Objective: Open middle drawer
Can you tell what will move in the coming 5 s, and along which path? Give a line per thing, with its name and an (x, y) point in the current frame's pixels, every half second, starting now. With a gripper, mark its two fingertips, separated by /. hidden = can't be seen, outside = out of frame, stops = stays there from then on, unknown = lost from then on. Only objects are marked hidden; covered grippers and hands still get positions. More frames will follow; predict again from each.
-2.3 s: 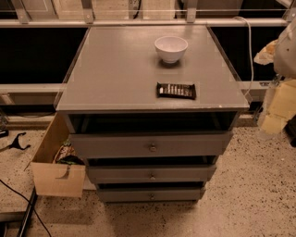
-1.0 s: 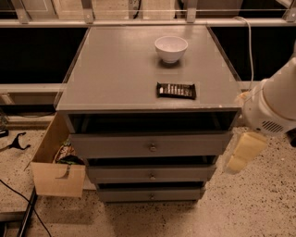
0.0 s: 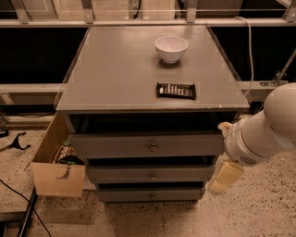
robot gripper: (219, 126)/(213, 192) (210, 145)/(207, 208) (201, 160)/(199, 219) (197, 163)/(195, 221) (192, 167)/(191, 222) (187, 169)/(186, 222) (185, 169)/(185, 221) (188, 169)/(188, 220) (187, 167)/(187, 216) (183, 165)/(183, 213) (179, 163)/(180, 210)

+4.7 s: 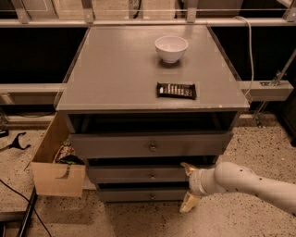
robot gripper: (181, 163)/(182, 212) (178, 163)/(179, 209) (176, 162)/(177, 207) (176, 159)/(176, 203) (175, 157)/(175, 200) (175, 158)/(175, 200) (175, 158)/(176, 201) (176, 159)/(177, 203) (178, 162)/(179, 206) (178, 163)/(180, 207) (179, 165)/(182, 209)

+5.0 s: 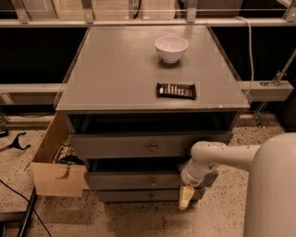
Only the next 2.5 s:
gray drawer with round knob: (152, 176) (152, 177) (152, 179) (152, 182) (152, 185) (152, 187)
robot gripper: (179, 165)/(182, 209) (182, 167)/(185, 211) (184, 170)/(189, 212) (188, 177)/(195, 221) (189, 182)/(198, 227) (190, 185)/(200, 230)

